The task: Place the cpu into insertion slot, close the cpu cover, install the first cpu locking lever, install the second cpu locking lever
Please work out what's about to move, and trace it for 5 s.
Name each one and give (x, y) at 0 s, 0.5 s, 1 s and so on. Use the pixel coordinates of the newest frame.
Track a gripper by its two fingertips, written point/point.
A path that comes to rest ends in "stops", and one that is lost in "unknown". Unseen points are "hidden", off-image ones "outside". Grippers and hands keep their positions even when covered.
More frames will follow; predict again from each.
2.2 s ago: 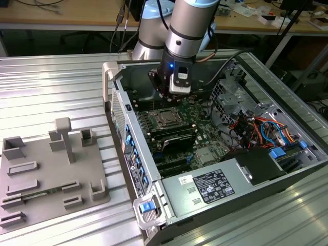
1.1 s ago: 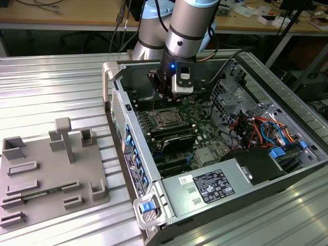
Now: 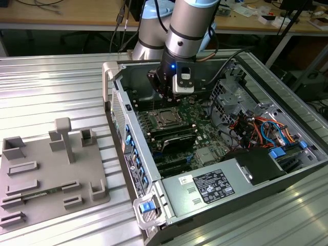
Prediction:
gripper: (166, 102)/(166, 102) (165, 102)/(165, 102) (165, 102)/(165, 102) (165, 101)/(165, 100) (165, 99)/(165, 99) (165, 99)/(165, 99) (162, 100)/(161, 100) (158, 101)/(158, 101) (156, 101)/(156, 101) (155, 100)/(155, 100) (154, 98)/(154, 98)

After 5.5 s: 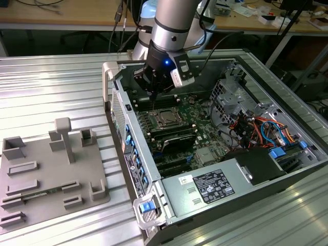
metal CPU locking lever: (154, 101) (156, 102) (158, 102) (160, 103) stops

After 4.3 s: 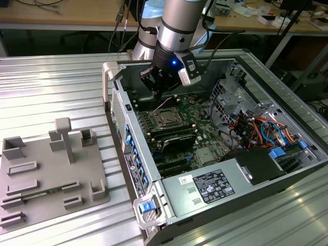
gripper: (159, 97)/(158, 97) (159, 97)/(158, 97) (159, 97)/(159, 97) (161, 97)/(161, 97) (163, 98)/(163, 98) stops

